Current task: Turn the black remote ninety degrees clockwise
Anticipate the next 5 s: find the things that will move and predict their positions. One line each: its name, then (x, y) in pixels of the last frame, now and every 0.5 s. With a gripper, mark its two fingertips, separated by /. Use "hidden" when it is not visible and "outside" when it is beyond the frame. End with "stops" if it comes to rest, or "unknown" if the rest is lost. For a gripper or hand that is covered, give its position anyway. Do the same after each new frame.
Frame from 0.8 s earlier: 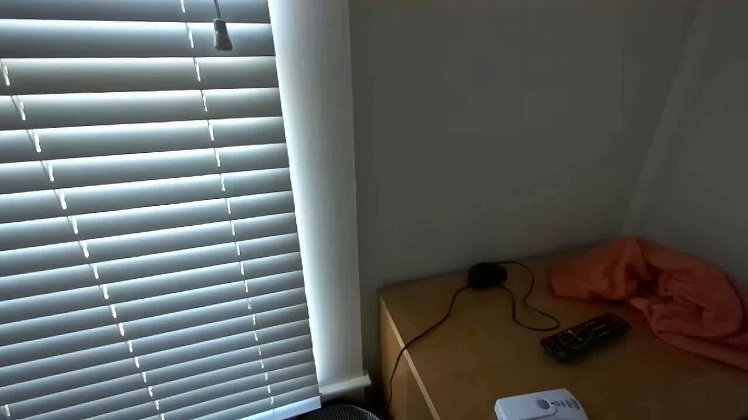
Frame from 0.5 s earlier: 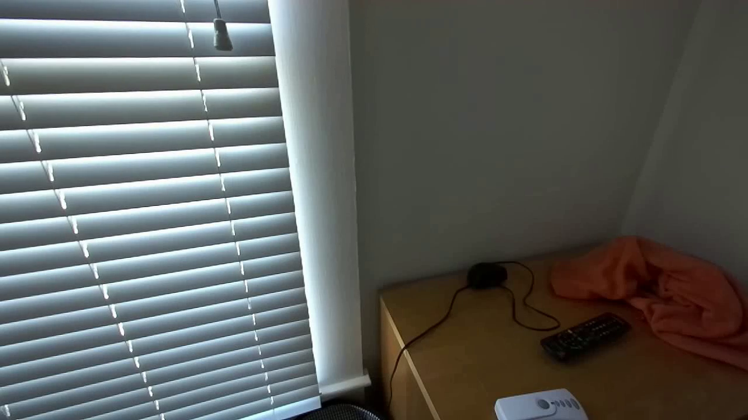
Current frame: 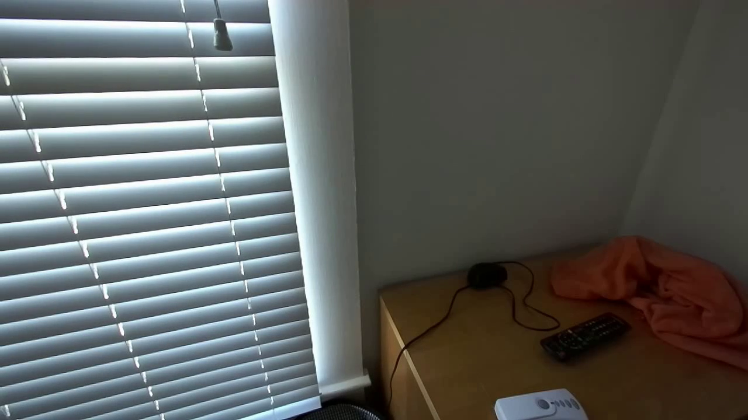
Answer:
black remote: (586, 336) (586, 336) (586, 336) (586, 336) (586, 336) (586, 336) (585, 336) (583, 336) (583, 336) (593, 333) (608, 332)
black robot gripper: outside (727, 260)/(747, 282) (693, 277)/(746, 300) (651, 296)/(725, 325) (606, 314)/(675, 352) (583, 312)/(646, 345) (566, 314)/(620, 340) (566, 322)/(601, 343) (566, 328)/(588, 345) (575, 326)/(594, 341) (595, 324)/(602, 337)

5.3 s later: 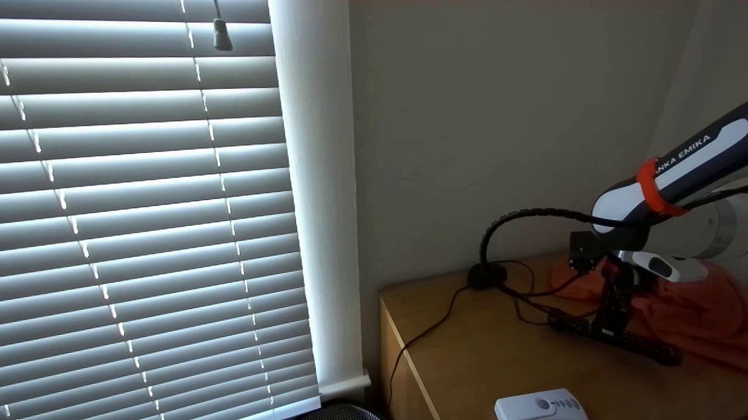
black robot gripper: (605, 327)/(607, 338) (604, 323)/(600, 334) (610, 325)/(604, 336) (610, 326)/(604, 336) (603, 328)/(594, 338) (606, 314)/(581, 333) (635, 303)/(611, 329) (654, 309)/(650, 339) (650, 317)/(668, 349) (637, 325)/(677, 357) (624, 332)/(686, 365)

